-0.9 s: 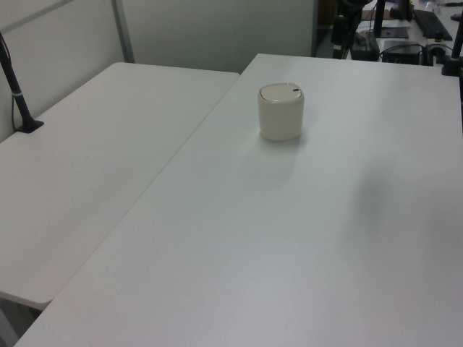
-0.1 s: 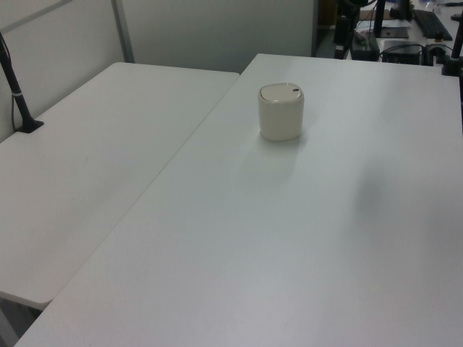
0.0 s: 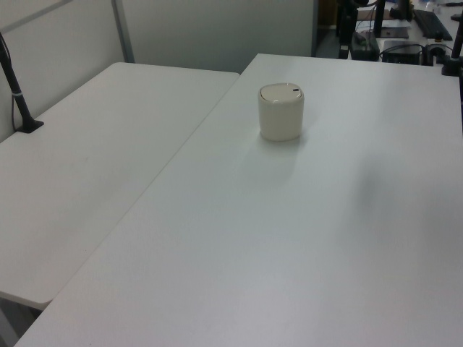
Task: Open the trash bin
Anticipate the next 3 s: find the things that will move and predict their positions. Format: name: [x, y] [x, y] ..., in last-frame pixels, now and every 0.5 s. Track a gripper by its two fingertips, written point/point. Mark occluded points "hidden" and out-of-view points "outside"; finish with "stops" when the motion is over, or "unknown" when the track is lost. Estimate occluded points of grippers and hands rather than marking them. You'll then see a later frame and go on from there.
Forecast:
gripper: [346, 44]/[343, 59] [316, 56]/[314, 60] [298, 75]/[298, 75] [295, 89]/[295, 89] [292, 74]/[292, 75] [316, 43]/[314, 44] [344, 45]/[330, 56]

